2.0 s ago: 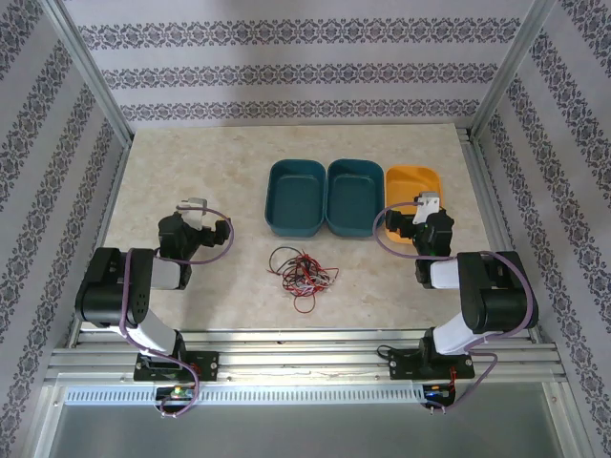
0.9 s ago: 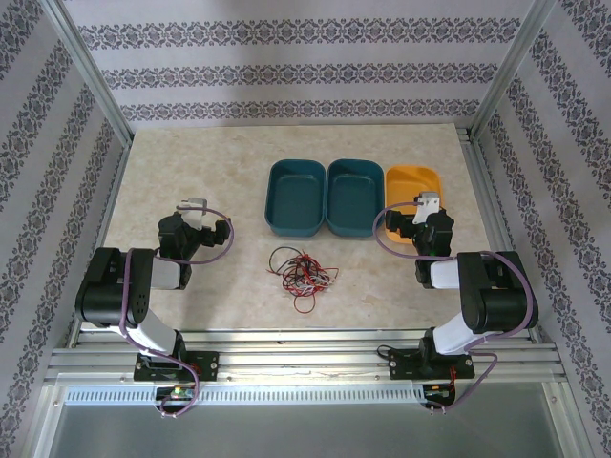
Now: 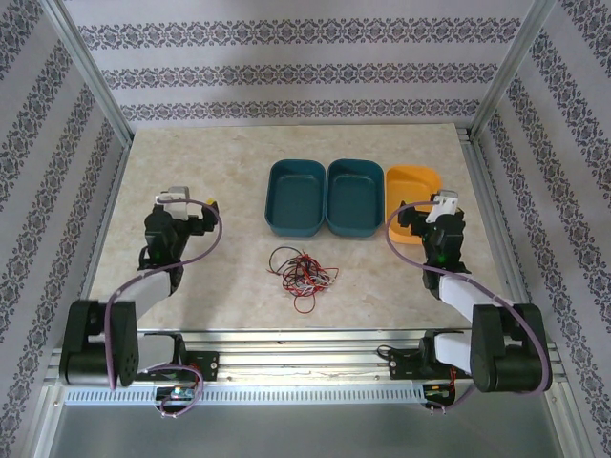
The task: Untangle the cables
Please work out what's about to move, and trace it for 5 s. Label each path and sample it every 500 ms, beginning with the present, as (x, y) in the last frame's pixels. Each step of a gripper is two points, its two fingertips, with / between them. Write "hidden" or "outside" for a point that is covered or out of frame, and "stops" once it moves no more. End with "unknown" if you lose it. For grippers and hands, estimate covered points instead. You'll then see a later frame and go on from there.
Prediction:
red and white cable bundle: (305, 279) (305, 279) (305, 279) (305, 279) (305, 279) (305, 279) (305, 279) (305, 279) (304, 275) (302, 269) (299, 266)
black cable: (290, 261) (290, 261) (290, 261) (290, 261) (290, 261) (291, 261) (292, 260) (292, 260) (294, 257) (296, 251) (294, 248)
black cable: (303, 270) (303, 270) (303, 270) (303, 270) (303, 270) (303, 270) (303, 270) (303, 270) (302, 265) (300, 258) (297, 255)
black cable: (301, 273) (301, 273) (301, 273) (301, 273) (301, 273) (301, 273) (301, 273) (301, 273) (300, 268) (298, 261) (295, 259)
robot's left gripper: (176, 199)/(209, 200) (195, 214)/(226, 211) (242, 256)/(273, 258) (258, 265)/(286, 268) (281, 265)/(294, 265) (281, 254)/(285, 254) (271, 256)/(283, 258) (271, 260)/(283, 261) (270, 260)/(284, 262) (268, 257)/(288, 259) (271, 259)/(294, 263)
robot's right gripper: (410, 200)/(444, 205) (399, 203)/(434, 209) (370, 237)/(397, 235) (348, 266)/(366, 265) (329, 275)/(344, 275) (315, 271)/(329, 269) (309, 264)/(321, 262) (309, 266)/(319, 263) (310, 262)/(311, 262) (311, 249)/(311, 249) (305, 246)/(305, 246)

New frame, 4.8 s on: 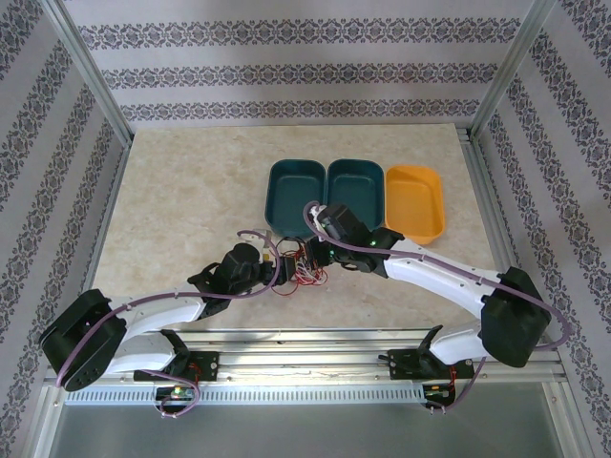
red and white cable bundle: (301, 268) (297, 264) (293, 263) (287, 265) stops
black cable: (295, 250) (294, 245) (296, 236) (304, 221) (308, 202) (302, 187) (296, 192) (293, 201) (297, 208) stops
black cable: (299, 257) (295, 253) (291, 252) (288, 252) stops
black cable: (297, 260) (293, 257) (289, 255) (285, 255) stops
robot's left gripper: (269, 256)/(292, 260) (277, 260)/(298, 264) (274, 262)/(282, 263) (268, 263)/(272, 263) (261, 267)/(266, 267) (254, 264)/(270, 264) (242, 262)/(262, 261) (230, 264)/(259, 262) (227, 264)/(258, 262) (231, 265)/(263, 263) (247, 256)/(275, 256)
robot's right gripper: (308, 250)/(308, 250) (300, 243)/(300, 243) (305, 229)/(305, 229) (323, 216)/(323, 216) (333, 192)/(333, 192) (324, 170)/(324, 170) (311, 169)/(311, 169) (303, 182)/(308, 181) (308, 192)/(320, 191) (311, 217)/(323, 215) (304, 244)/(314, 244)

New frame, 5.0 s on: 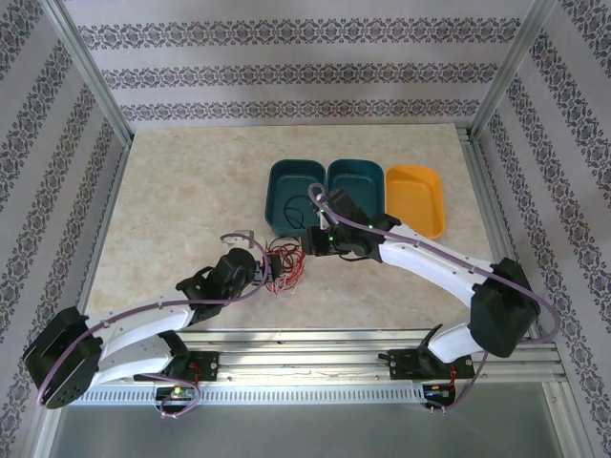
robot's left gripper: (247, 256)/(275, 256) (266, 261)/(285, 262) (271, 267)/(285, 268) (269, 268)/(283, 269) (269, 268)/(283, 269) (269, 268)/(283, 269) (269, 269)/(283, 270) (268, 269)/(282, 270) stops
robot's right gripper: (305, 244)/(314, 244) (291, 246)/(302, 245) (296, 253)/(307, 253) (299, 252)/(312, 253) (296, 249)/(308, 251) (292, 251)/(304, 254) (296, 252)/(302, 253) (303, 252)/(306, 253) stops

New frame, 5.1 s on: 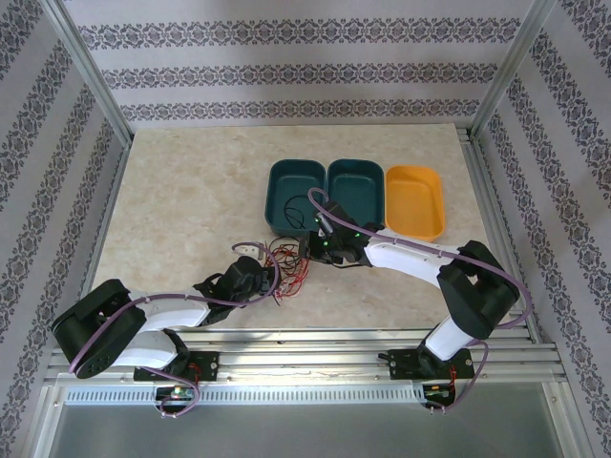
red and white cable bundle: (286, 272) (286, 272) (286, 272) (284, 271) (274, 271) (268, 271) stops
black cable: (286, 254) (286, 254) (286, 254) (292, 252) (304, 244) (314, 225) (328, 197) (330, 171) (306, 161) (292, 164) (295, 186)
black cable: (284, 259) (284, 259) (284, 258) (282, 256) (275, 255) (271, 255) stops
robot's left gripper: (266, 270)/(277, 271) (266, 271)/(277, 271) (265, 272)/(277, 272) (262, 269)/(268, 268) (248, 271)/(252, 270) (240, 272)/(244, 272) (238, 275)/(242, 275) (235, 277)/(251, 274) (230, 269)/(261, 265) (226, 265)/(257, 260) (222, 266)/(254, 261)
robot's right gripper: (302, 251)/(310, 253) (300, 250)/(305, 251) (301, 250)/(302, 250) (315, 239)/(315, 239) (332, 229)/(332, 229) (351, 202)/(351, 202) (355, 178)/(355, 178) (340, 152)/(340, 152) (312, 128)/(312, 128) (301, 134)/(301, 134) (296, 169)/(296, 169)

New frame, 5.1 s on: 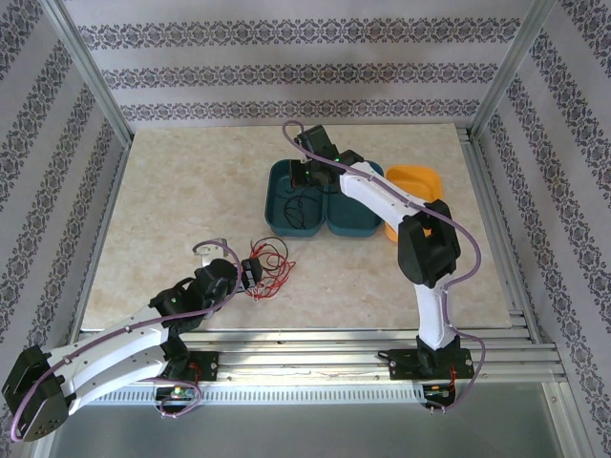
black cable: (296, 191) (292, 192) (288, 194) (287, 194) (293, 194) (298, 193) (298, 195) (298, 199) (303, 203) (304, 211) (305, 211)
robot's right gripper: (297, 175)/(297, 175) (300, 182)/(309, 182) (292, 182)/(305, 181) (282, 181)/(295, 178) (292, 185)/(292, 185) (313, 181)/(313, 181) (309, 184)/(313, 184) (308, 191)/(312, 191) (307, 181)/(317, 178) (309, 187)/(320, 184) (303, 228)/(312, 225)

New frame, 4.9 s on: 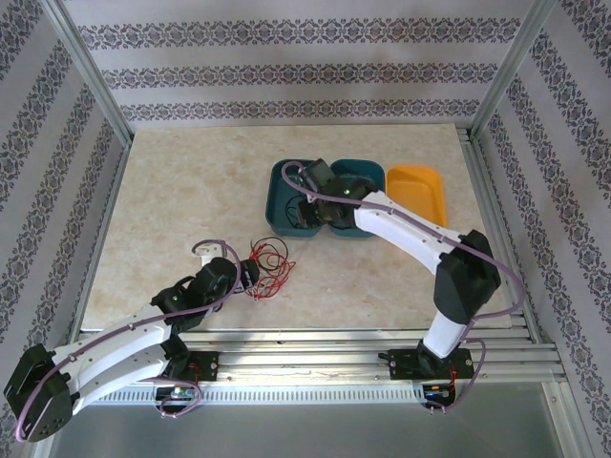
black cable: (269, 256) (269, 256) (269, 256) (269, 257) (269, 258) (262, 250) (255, 238) (270, 230) (276, 213) (282, 194) (285, 182)
robot's left gripper: (222, 270)/(251, 264) (222, 272)/(246, 264) (228, 273)/(249, 266) (230, 273)/(250, 267) (231, 273)/(252, 267) (235, 274)/(250, 270) (238, 274)/(247, 271) stops
robot's right gripper: (305, 215)/(315, 212) (289, 247)/(297, 244) (278, 249)/(286, 246) (273, 253)/(280, 251) (274, 252)/(274, 252) (267, 241)/(267, 241) (270, 229)/(270, 229) (291, 211)/(291, 211) (296, 202)/(296, 202) (303, 172)/(303, 172) (311, 161)/(311, 161)

